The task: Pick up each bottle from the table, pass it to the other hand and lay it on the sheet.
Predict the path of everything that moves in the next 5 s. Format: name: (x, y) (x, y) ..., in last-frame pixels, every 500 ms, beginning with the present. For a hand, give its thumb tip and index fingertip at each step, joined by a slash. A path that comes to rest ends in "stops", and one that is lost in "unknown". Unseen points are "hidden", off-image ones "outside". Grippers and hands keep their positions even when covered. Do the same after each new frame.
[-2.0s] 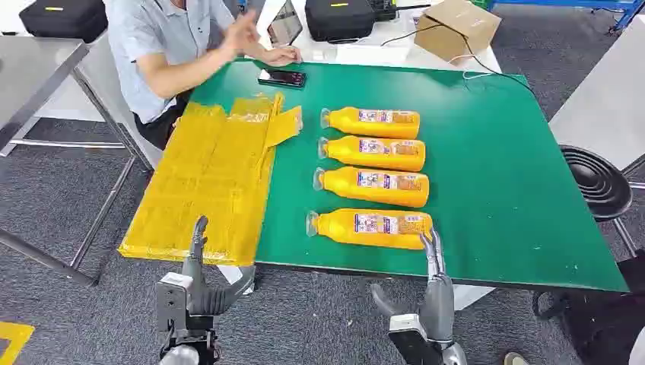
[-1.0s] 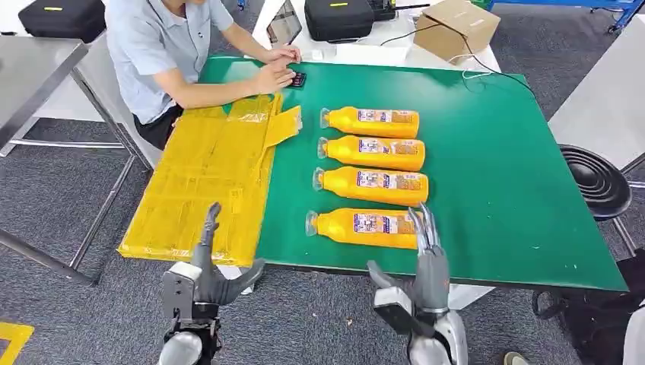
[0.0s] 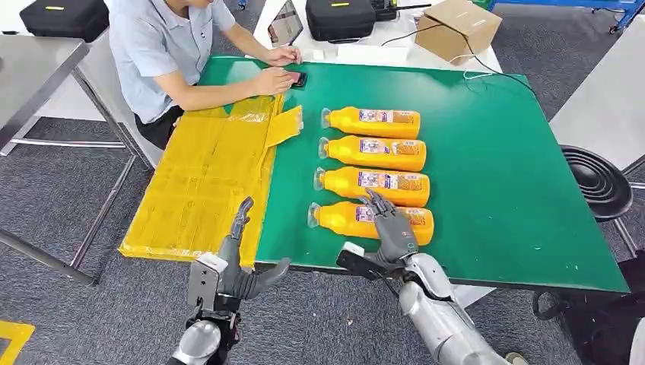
orange detergent bottle: (373, 222) (373, 225) (373, 225) (373, 224) (374, 221) (377, 218) (371, 217) (358, 219) (345, 220) (295, 242) (271, 245)
left robot hand: (288, 259)/(250, 198) (290, 260)/(252, 198) (289, 263)/(252, 202) (286, 265)/(249, 205) (280, 263)/(244, 205) (279, 262)/(242, 203) (280, 267)/(246, 208) (281, 274)/(252, 217) (282, 282)/(258, 226) (280, 278)/(257, 217) (288, 272)/(261, 210)
right robot hand: (357, 249)/(363, 197) (357, 252)/(361, 201) (367, 249)/(370, 200) (382, 246)/(384, 199) (393, 243)/(405, 200) (399, 241)/(412, 203) (392, 243)/(406, 206) (377, 248)/(393, 208) (363, 253)/(380, 209) (324, 270)/(333, 220) (306, 272)/(302, 223)

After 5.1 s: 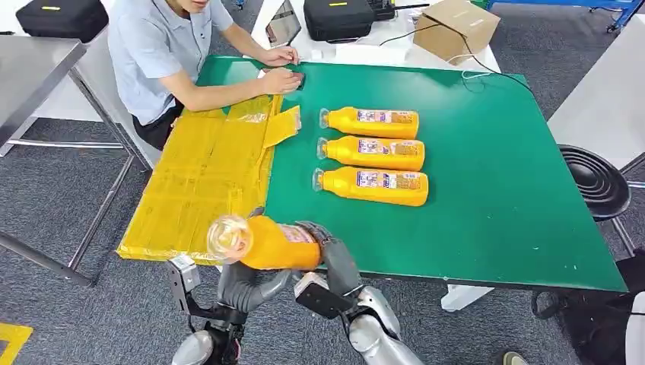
orange detergent bottle: (268, 244) (258, 246) (252, 246) (244, 246) (243, 245) (243, 245) (235, 223) (227, 200) (219, 191) (213, 198) (213, 199)
left robot hand: (290, 271)/(262, 209) (292, 269)/(264, 207) (285, 262)/(264, 212) (278, 255)/(266, 222) (277, 254)/(266, 222) (277, 253)/(266, 222) (259, 233)/(251, 201) (241, 214)/(237, 180) (225, 208)/(225, 171) (218, 216)/(220, 175) (218, 218)/(221, 175)
right robot hand: (303, 271)/(297, 223) (296, 272)/(288, 229) (291, 275)/(286, 228) (282, 275)/(281, 229) (281, 274)/(280, 229) (281, 274)/(280, 230) (274, 288)/(269, 237) (266, 302)/(258, 244) (256, 311)/(245, 249) (246, 312)/(234, 252) (243, 314)/(232, 253)
human hand on the left: (289, 72)/(301, 79) (288, 73)/(300, 81) (288, 73)/(300, 81) (287, 73)/(298, 81) (287, 73)/(298, 81) (287, 73)/(298, 81) (288, 72)/(299, 80) (288, 72)/(300, 80) (288, 72)/(300, 80) (286, 69)/(296, 76) (281, 64)/(289, 69)
bystander's hand: outside outside outside outside outside outside outside outside (620, 161)/(604, 173) (601, 157)/(586, 166) (605, 153)/(588, 164)

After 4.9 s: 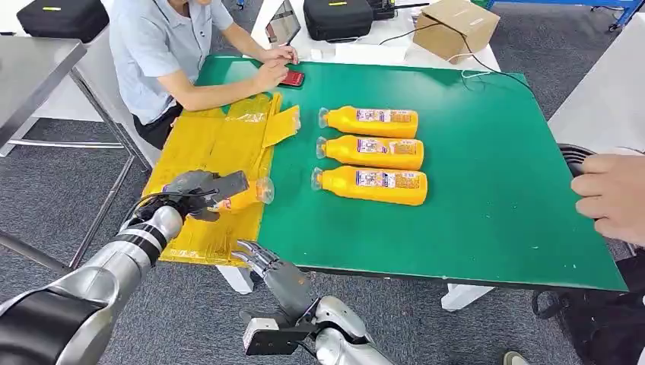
orange detergent bottle: (213, 198) (213, 205) (213, 205) (212, 204) (212, 204) (212, 204) (208, 179) (223, 103) stops
orange detergent bottle: (373, 186) (373, 186) (373, 186) (373, 186) (376, 203) (382, 224) stops
left robot hand: (218, 216)/(220, 174) (221, 228)/(228, 175) (246, 224)/(244, 168) (240, 195)/(209, 148) (192, 195)/(171, 159) (175, 233)/(141, 195) (194, 257)/(153, 216) (205, 257)/(163, 214) (231, 252)/(191, 204) (244, 252)/(206, 204) (256, 251)/(222, 204)
right robot hand: (243, 314)/(232, 253) (243, 314)/(233, 252) (245, 315)/(235, 254) (249, 319)/(238, 255) (265, 314)/(265, 238) (345, 253)/(395, 192) (383, 246)/(420, 192) (385, 248)/(417, 193) (381, 248)/(399, 192) (376, 246)/(391, 192) (372, 243)/(383, 192)
human hand on the left: (280, 64)/(288, 69) (282, 64)/(294, 72) (284, 69)/(293, 76) (294, 83)/(304, 94) (331, 188)/(321, 206) (336, 194)/(332, 218) (247, 177)/(237, 191) (255, 86)/(249, 97) (234, 34)/(243, 43) (252, 48)/(263, 58) (271, 63)/(283, 73)
bystander's hand: (597, 158)/(582, 166) (637, 131)/(615, 153) outside outside outside outside outside outside outside outside outside

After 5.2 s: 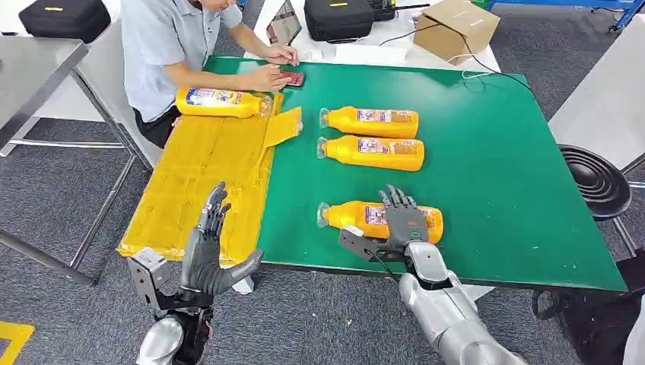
orange detergent bottle: (382, 221) (382, 221) (382, 218) (378, 209) (360, 201) (305, 204) (256, 242) (253, 241) (251, 240) (232, 217) (204, 176)
left robot hand: (261, 251)/(228, 204) (258, 255)/(226, 206) (260, 255)/(227, 205) (257, 244)/(228, 205) (259, 241)/(237, 216) (301, 278)/(279, 227) (287, 259)/(258, 201) (285, 255)/(264, 208) (282, 251)/(270, 215) (256, 219)/(240, 193) (224, 194)/(205, 154)
right robot hand: (370, 242)/(380, 192) (383, 243)/(391, 194) (395, 243)/(404, 199) (392, 241)/(404, 202) (369, 240)/(387, 199) (320, 242)/(334, 193) (285, 281)/(283, 228) (279, 282)/(280, 223) (272, 283)/(276, 219) (271, 281)/(271, 213) (290, 277)/(276, 211)
human hand on the left: (278, 69)/(291, 79) (278, 72)/(290, 83) (277, 74)/(289, 85) (271, 73)/(283, 83) (261, 74)/(270, 84) (261, 71)/(271, 80) (263, 71)/(275, 78) (262, 70)/(274, 78) (261, 70)/(272, 78) (253, 62)/(263, 72) (220, 35)/(227, 44)
human hand on the right: (286, 56)/(298, 64) (286, 57)/(298, 64) (286, 58)/(298, 66) (285, 58)/(297, 66) (285, 58)/(297, 65) (285, 54)/(297, 62) (285, 53)/(297, 62) (285, 53)/(297, 62) (285, 53)/(297, 62) (287, 57)/(299, 63) (296, 73)/(308, 69)

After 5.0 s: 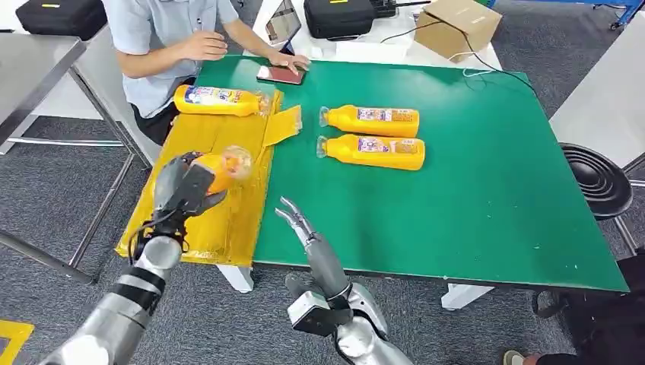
orange detergent bottle: (204, 176) (207, 199) (211, 198) (216, 204) (216, 204) (215, 204) (209, 162) (208, 127) (211, 122) stops
orange detergent bottle: (373, 152) (373, 152) (373, 152) (375, 154) (373, 198) (370, 228) (370, 229) (369, 229) (368, 229) (368, 228) (371, 222)
left robot hand: (224, 194)/(205, 154) (216, 219)/(216, 177) (222, 217)/(220, 176) (242, 213)/(230, 164) (225, 190)/(201, 158) (176, 172)/(153, 147) (196, 214)/(160, 180) (239, 250)/(189, 204) (251, 253)/(200, 204) (253, 251)/(203, 204) (256, 252)/(208, 208)
right robot hand: (290, 277)/(276, 211) (289, 276)/(268, 213) (285, 275)/(263, 212) (286, 272)/(270, 213) (291, 283)/(278, 222) (294, 289)/(282, 226) (325, 280)/(335, 219) (366, 269)/(383, 213) (381, 264)/(392, 210) (382, 259)/(396, 206) (389, 244)/(406, 194)
human hand on the left: (220, 35)/(227, 44) (230, 43)/(237, 52) (332, 135)/(329, 151) (337, 139)/(332, 154) (327, 176)/(326, 194) (291, 196)/(285, 220) (247, 153)/(242, 175) (227, 69)/(231, 83) (244, 46)/(253, 57) (271, 67)/(282, 77) (274, 67)/(288, 80)
human hand on the right: (296, 73)/(308, 69) (299, 68)/(310, 68) (303, 67)/(313, 68) (303, 69)/(313, 71) (302, 66)/(312, 69) (302, 66)/(312, 68) (302, 66)/(312, 68) (294, 62)/(305, 65) (289, 59)/(299, 64) stops
bystander's hand: outside (641, 158)/(630, 175) outside outside outside outside outside outside outside outside (641, 199)/(617, 182)

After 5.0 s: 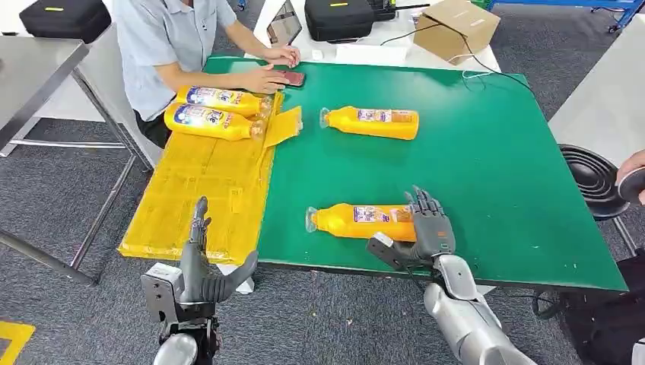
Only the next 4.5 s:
orange detergent bottle: (371, 222) (369, 219) (363, 215) (355, 214) (343, 200) (343, 192) (251, 241) (201, 269) (194, 269) (182, 252)
orange detergent bottle: (372, 122) (372, 122) (372, 122) (372, 122) (372, 122) (372, 122) (372, 122) (372, 122) (372, 122) (374, 164)
left robot hand: (256, 252)/(208, 208) (257, 249)/(209, 206) (259, 246)/(214, 202) (255, 246)/(217, 209) (260, 267)/(235, 238) (280, 294)/(258, 248) (271, 286)/(247, 233) (261, 281)/(240, 223) (252, 277)/(237, 230) (235, 264)/(222, 230)
right robot hand: (389, 244)/(406, 194) (388, 241)/(400, 196) (391, 239)/(396, 201) (385, 242)/(387, 202) (371, 235)/(382, 196) (356, 232)/(379, 193) (294, 272)/(298, 220) (260, 292)/(250, 235) (252, 293)/(240, 237) (240, 305)/(235, 239)
human hand on the left: (274, 67)/(288, 80) (272, 73)/(283, 83) (268, 76)/(278, 86) (265, 73)/(275, 83) (268, 64)/(280, 76) (269, 61)/(284, 74) (281, 63)/(296, 75) (303, 51)/(317, 59) (339, 82)/(337, 91) (354, 147)/(342, 161)
bystander's hand: (641, 199)/(617, 182) (628, 209)/(605, 195) outside outside outside outside outside outside outside outside

